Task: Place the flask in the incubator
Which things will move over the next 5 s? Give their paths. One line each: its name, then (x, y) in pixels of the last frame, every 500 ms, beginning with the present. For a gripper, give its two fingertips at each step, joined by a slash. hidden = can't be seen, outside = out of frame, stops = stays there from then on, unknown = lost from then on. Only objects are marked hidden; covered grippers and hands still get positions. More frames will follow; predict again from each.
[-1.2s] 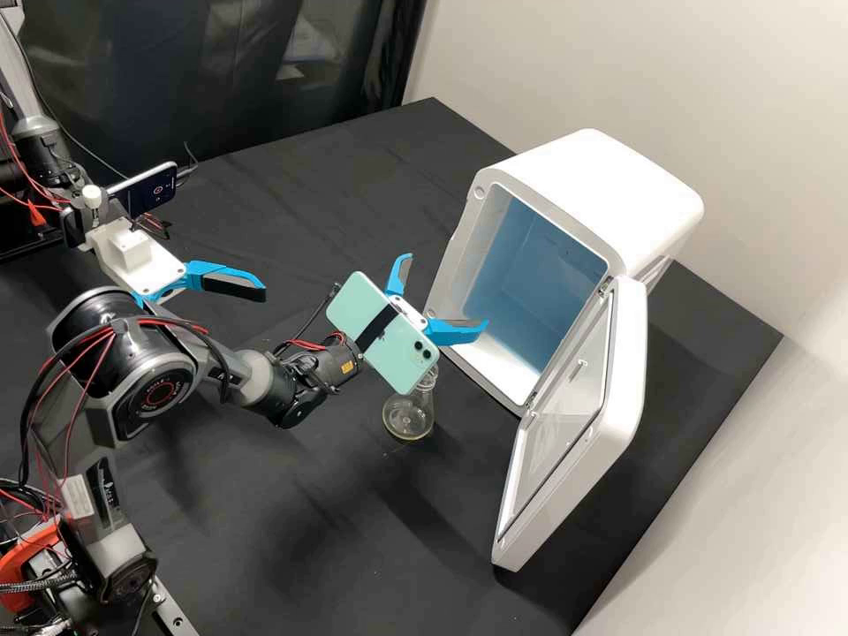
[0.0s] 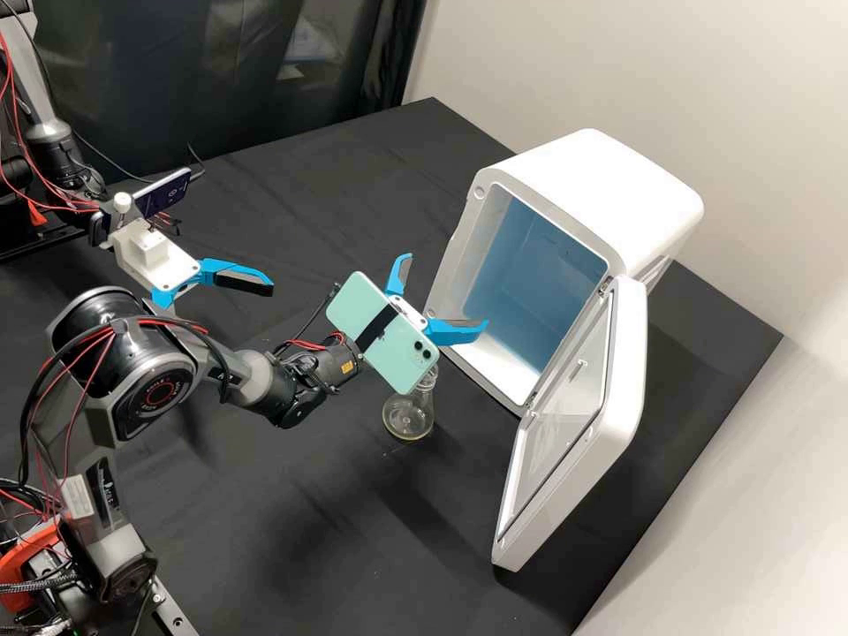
left gripper: (273, 290)/(186, 350) (278, 277)/(199, 336) (288, 268)/(216, 327) stops
right gripper: (411, 253)/(489, 321) (411, 253)/(489, 321) (411, 253)/(489, 321) (403, 279)/(478, 349) (396, 306)/(467, 378) (388, 332)/(456, 406) (398, 359)/(458, 436) (403, 364)/(461, 437) (413, 370)/(459, 429) (421, 372)/(456, 417) (428, 370)/(457, 407)

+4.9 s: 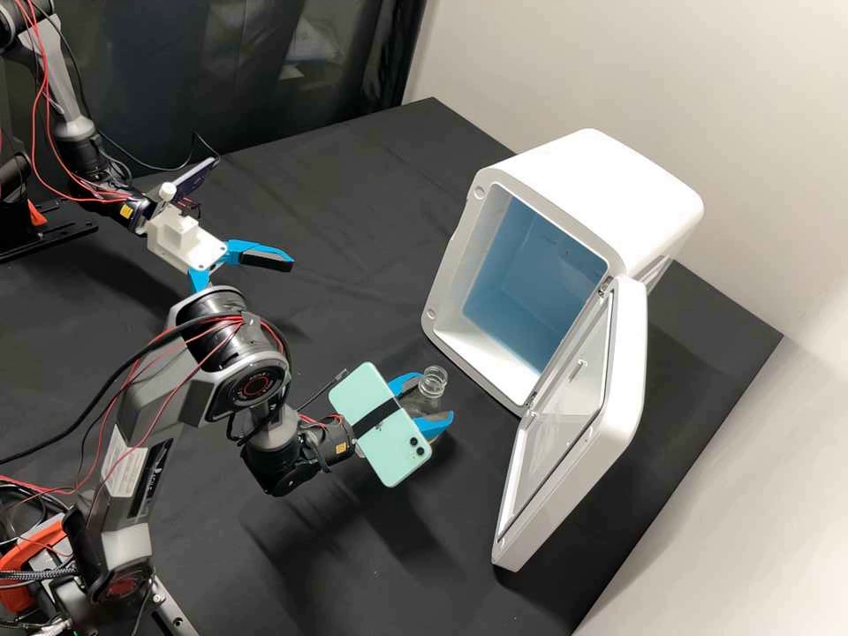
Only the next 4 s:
clear glass conical flask: (421, 411) (446, 382) (471, 352) (494, 327) (509, 317) (524, 308) (508, 312) (503, 318) (502, 319)
right gripper: (424, 375)/(453, 412) (449, 346)/(479, 384) (475, 318)/(504, 356) (498, 293)/(527, 331) (513, 284)/(541, 320) (528, 274)/(555, 309) (512, 279)/(537, 312) (504, 280)/(534, 322) (498, 276)/(534, 327)

